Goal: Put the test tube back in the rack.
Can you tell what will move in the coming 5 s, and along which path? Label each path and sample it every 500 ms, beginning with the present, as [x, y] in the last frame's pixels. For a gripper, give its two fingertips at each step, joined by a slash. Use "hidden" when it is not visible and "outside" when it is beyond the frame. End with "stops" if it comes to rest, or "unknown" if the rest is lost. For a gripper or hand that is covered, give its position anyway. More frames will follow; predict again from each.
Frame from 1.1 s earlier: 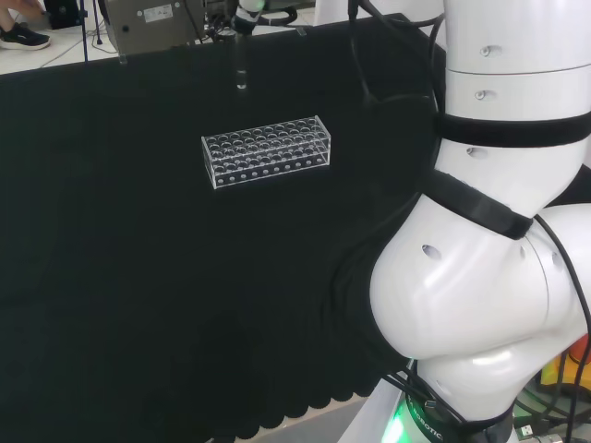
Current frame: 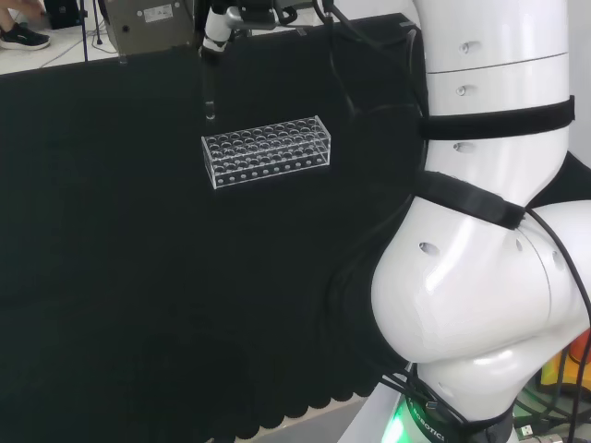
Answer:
clear test tube: [209, 89] [207, 99] [210, 106] [213, 113] [212, 114] [211, 115] [210, 118] [209, 121] [209, 125] [210, 131] [211, 135]
black and white robot gripper: [209, 60]/[204, 53] [207, 73]/[202, 64] [208, 80]/[203, 72] [210, 87]/[206, 79] [210, 88]/[205, 80] [209, 89]/[204, 81] [207, 91]/[202, 83] [205, 95]/[201, 86] [206, 100]/[202, 92] [209, 108]/[203, 100] [210, 114]/[204, 105]

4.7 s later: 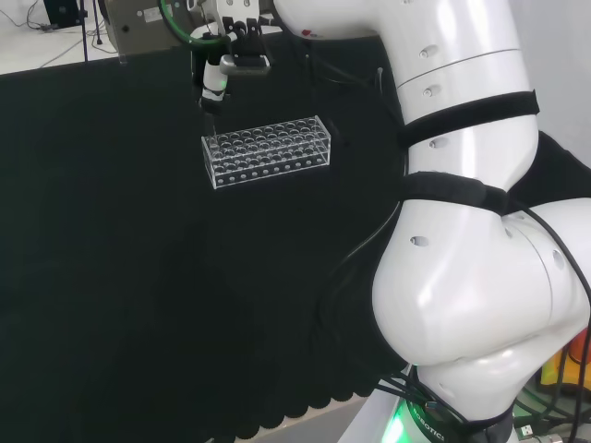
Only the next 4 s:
clear acrylic test tube rack: [266, 151] [266, 151] [266, 151] [266, 151] [262, 150] [257, 148] [255, 147] stops
black and white robot gripper: [210, 111]/[204, 102] [210, 115]/[205, 107] [210, 120]/[205, 112] [210, 124]/[205, 116] [208, 127]/[204, 119] [204, 128]/[200, 119] [196, 125]/[192, 115] [188, 115]/[185, 104] [185, 98]/[181, 88]

